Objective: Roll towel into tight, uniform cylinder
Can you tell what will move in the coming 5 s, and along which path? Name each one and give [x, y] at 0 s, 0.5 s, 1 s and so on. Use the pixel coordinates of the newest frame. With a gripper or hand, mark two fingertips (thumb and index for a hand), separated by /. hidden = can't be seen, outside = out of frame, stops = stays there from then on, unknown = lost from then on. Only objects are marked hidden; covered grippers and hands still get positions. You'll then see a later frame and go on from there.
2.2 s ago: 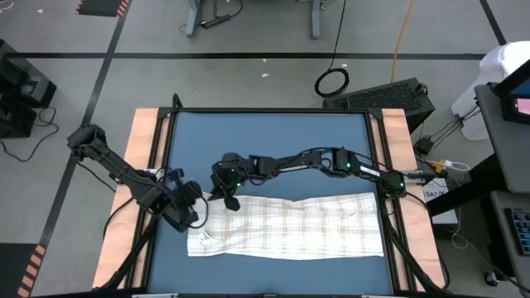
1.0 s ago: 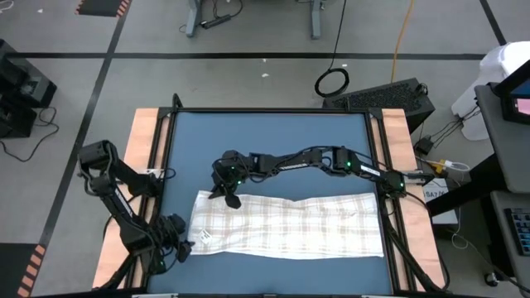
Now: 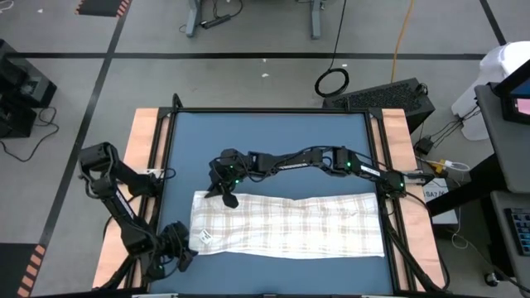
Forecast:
white plaid towel: [286, 226] [287, 225] [276, 208] [263, 187] [242, 164] [237, 156] [258, 180] [253, 178] [260, 154] [268, 151] [270, 156]
robot's left gripper: [192, 246]/[197, 254] [196, 248]/[197, 250] [187, 209]/[187, 209] [183, 160]/[183, 160] [165, 125]/[165, 126] [179, 109]/[179, 110] [224, 149]/[224, 150] [210, 174]/[210, 175] [210, 76]/[210, 77] [232, 111]/[232, 111] [239, 88]/[239, 88]
robot's right gripper: [204, 194]/[204, 194] [204, 191]/[204, 191] [216, 161]/[216, 161] [242, 128]/[242, 128] [250, 105]/[250, 105] [272, 102]/[272, 102] [279, 149]/[279, 149] [289, 153]/[289, 153] [308, 79]/[308, 79] [297, 112]/[297, 112] [293, 101]/[293, 101]

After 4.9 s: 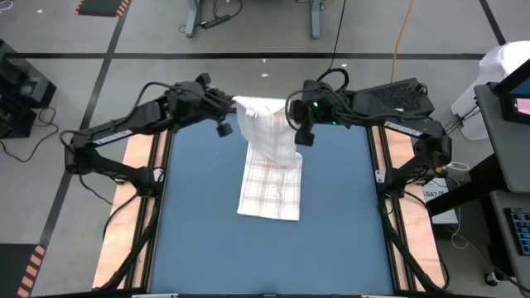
white plaid towel: [270, 157] [271, 151] [273, 144] [271, 146] [270, 155] [267, 154] [268, 157] [270, 159] [270, 160] stops
hand on the left: outside outside [212, 267]/[214, 256] [209, 263]/[216, 245] [203, 260]/[208, 235] outside outside outside outside outside outside
robot's left gripper: [237, 98]/[237, 98] [245, 64]/[245, 64] [250, 67]/[250, 67] [247, 65]/[248, 65] [243, 59]/[248, 69] [251, 102]/[255, 113] [243, 171]/[243, 178] [242, 189]/[243, 196] [255, 195]/[255, 203] [261, 187]/[263, 194] [259, 197]/[260, 204]
robot's right gripper: [291, 111]/[291, 111] [305, 65]/[305, 65] [301, 74]/[302, 73] [306, 98]/[309, 92] [278, 172]/[278, 169] [290, 179]/[290, 179] [290, 189]/[290, 189] [288, 192]/[288, 192] [283, 194]/[283, 194] [283, 195]/[283, 195] [287, 198]/[287, 198]

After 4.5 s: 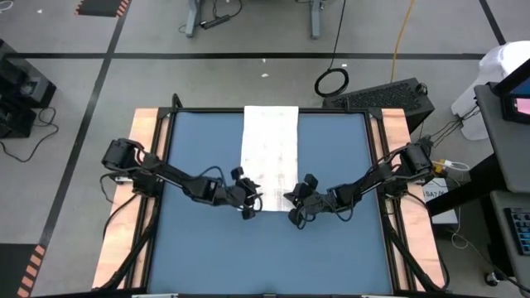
white plaid towel: [270, 160] [270, 164] [270, 168] [269, 171] [268, 174] stops
robot's left gripper: [261, 187]/[263, 194] [259, 197]/[260, 204] [257, 218]/[258, 225] [259, 230]/[259, 238] [265, 238]/[265, 247] [276, 240]/[276, 249] [280, 243]/[280, 251] [284, 239]/[284, 248] [284, 236]/[283, 251] [284, 239]/[284, 243] [287, 241]/[287, 241]
robot's right gripper: [283, 195]/[283, 195] [287, 198]/[287, 198] [291, 219]/[291, 219] [294, 235]/[294, 233] [301, 248]/[299, 237] [297, 246]/[296, 237] [295, 243]/[295, 240] [294, 241]/[294, 241] [292, 240]/[292, 239] [291, 240]/[291, 240] [302, 252]/[299, 242]

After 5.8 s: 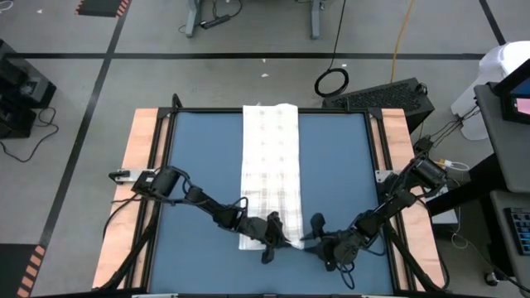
robot's left gripper: [289, 247]/[289, 247] [291, 245]/[291, 246] [291, 244]/[290, 252] [275, 240]/[275, 255] [255, 241]/[257, 255] [251, 242]/[253, 259] [252, 242]/[253, 250] [253, 249]/[254, 250] [258, 264]/[258, 265] [260, 252]/[260, 253] [259, 253]/[260, 254]
robot's right gripper: [302, 249]/[299, 240] [297, 247]/[296, 243] [297, 245]/[297, 245] [295, 241]/[295, 241] [290, 231]/[290, 231] [290, 226]/[290, 226] [292, 225]/[292, 225] [298, 241]/[299, 241] [308, 261]/[308, 260] [313, 255]/[311, 247] [319, 263]/[316, 253]

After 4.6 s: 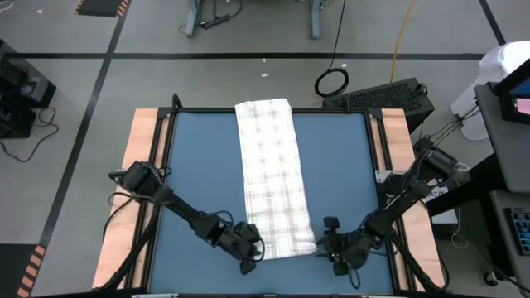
robot's left gripper: [260, 253]/[260, 254] [260, 253]/[260, 253] [260, 252]/[260, 253] [262, 244]/[263, 248] [261, 240]/[264, 258] [265, 261]/[264, 282] [263, 259]/[264, 278] [261, 252]/[263, 262] [260, 259]/[261, 261] stops
robot's right gripper: [316, 255]/[314, 246] [316, 265]/[313, 255] [307, 256]/[306, 243] [305, 252]/[305, 242] [306, 254]/[306, 248] [306, 256]/[306, 251] [305, 256]/[305, 251] [304, 257]/[304, 252] [313, 268]/[310, 256] [302, 266]/[300, 253] [300, 260]/[300, 253]

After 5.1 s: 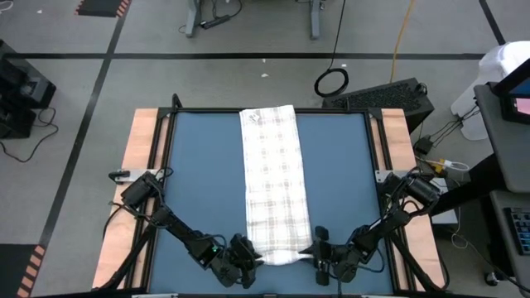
white plaid towel: [274, 186] [274, 189] [274, 189] [274, 189] [275, 191] [275, 193] [275, 193] [275, 193] [276, 194] stops
robot's left gripper: [260, 259]/[262, 263] [258, 247]/[261, 263] [264, 264]/[265, 280] [263, 257]/[264, 272] [264, 263]/[264, 265] [267, 266]/[267, 267] [266, 267]/[267, 268] [265, 267]/[266, 268] [265, 265]/[266, 270] [266, 257]/[267, 272] [268, 265]/[269, 279]
robot's right gripper: [301, 260]/[301, 256] [299, 259]/[300, 258] [297, 259]/[297, 258] [297, 259]/[298, 258] [303, 267]/[302, 259] [305, 282]/[302, 266] [299, 277]/[298, 262] [298, 270]/[299, 256] [298, 268]/[299, 261] [300, 270]/[301, 266] [299, 270]/[300, 266]

